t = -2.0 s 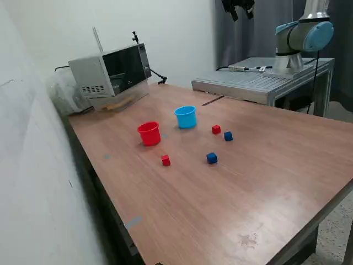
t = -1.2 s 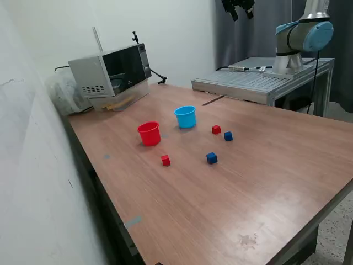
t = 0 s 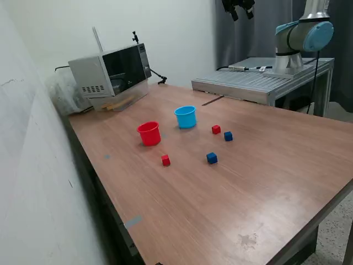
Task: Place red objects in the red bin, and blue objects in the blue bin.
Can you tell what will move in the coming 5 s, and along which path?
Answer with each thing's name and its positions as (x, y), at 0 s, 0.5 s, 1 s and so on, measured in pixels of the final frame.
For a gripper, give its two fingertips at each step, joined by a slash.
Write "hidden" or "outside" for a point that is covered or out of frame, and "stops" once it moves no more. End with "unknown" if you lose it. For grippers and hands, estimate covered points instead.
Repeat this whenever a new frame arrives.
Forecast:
red cube: (216, 129) (216, 129) (216, 129) (216, 129) (216, 129) (216, 129) (216, 129) (216, 129) (215, 129) (202, 118) (169, 97)
gripper: (237, 20)/(251, 18) (233, 21)/(246, 19) (218, 38)/(231, 37) (203, 67)/(216, 67) (206, 100)/(218, 104) (211, 116)/(224, 121) (214, 125)/(226, 130) (211, 125)/(223, 131) (217, 130)/(217, 130) (204, 120)/(204, 120) (170, 99)/(170, 99)

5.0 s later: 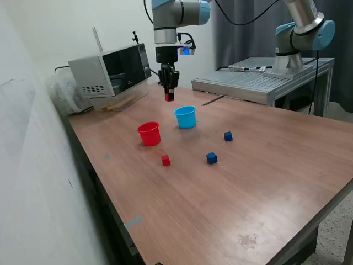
red cube: (169, 97) (145, 103) hidden hidden hidden hidden hidden hidden hidden hidden hidden
red cube: (165, 160) (165, 160) (165, 160) (165, 160) (165, 160) (165, 160) (165, 160) (165, 160) (166, 160) (164, 157) (154, 141)
gripper: (170, 99)/(170, 99) (145, 104)/(145, 104) (146, 118)/(146, 118) (144, 116)/(146, 120) (149, 115)/(155, 120) (157, 116)/(163, 122) (156, 134)/(161, 142) (161, 152)/(166, 163) (162, 154)/(168, 165) (168, 164)/(168, 164) (161, 156)/(161, 156)

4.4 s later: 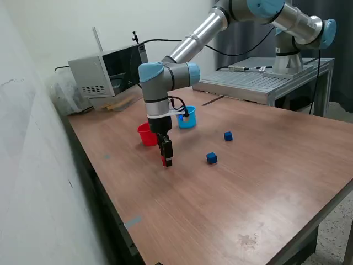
red cube: (166, 161) (156, 144) (146, 127) (138, 114) hidden hidden hidden hidden hidden hidden hidden
gripper: (166, 161)/(169, 165) (164, 160)/(164, 160) (143, 129)/(143, 129) (140, 115)/(140, 115) (144, 117)/(144, 117) (143, 114)/(143, 118) (156, 109)/(160, 116) (188, 105)/(198, 113) (207, 123)/(219, 130) (207, 145)/(219, 155) (206, 150)/(218, 160)

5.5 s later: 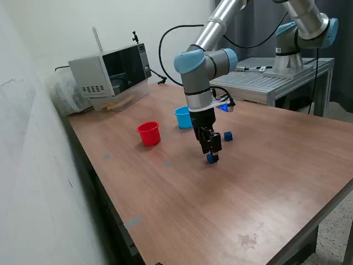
blue cube: (212, 158) (205, 140) (199, 122) (189, 91) (184, 92) (182, 98) hidden hidden hidden hidden hidden
gripper: (210, 156)/(214, 159) (211, 156)/(211, 156) (198, 120)/(198, 120) (188, 90)/(188, 90) (184, 92)/(184, 92) (181, 99)/(181, 99) (180, 95)/(185, 100) (192, 93)/(201, 98) (214, 94)/(227, 98) (223, 105)/(234, 110) (224, 119)/(232, 126)

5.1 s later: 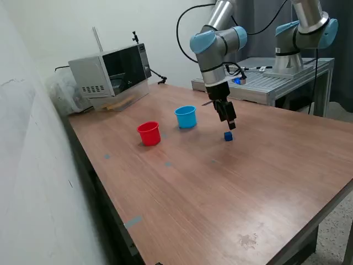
blue cube: (228, 136) (228, 136) (228, 136) (228, 136) (228, 136) (225, 135) (208, 111) (187, 99) (180, 100) (180, 110) hidden
gripper: (225, 121)/(233, 128) (228, 127)/(237, 135) (229, 132)/(238, 141) (228, 131)/(237, 139) (230, 134)/(234, 138) (227, 135)/(227, 135) (210, 112)/(210, 112) (187, 98)/(187, 98) (181, 99)/(181, 99) (180, 103)/(180, 103) (180, 98)/(182, 103)

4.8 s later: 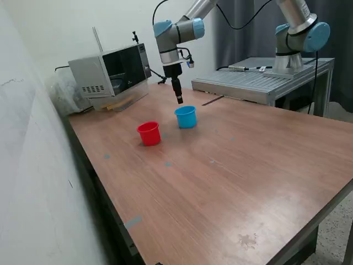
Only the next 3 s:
gripper: (180, 97)/(181, 103) (184, 97)/(189, 102) (201, 73)/(212, 75) (225, 34)/(240, 32) (250, 15)/(268, 11) (258, 12)/(276, 8) (259, 12)/(277, 8)

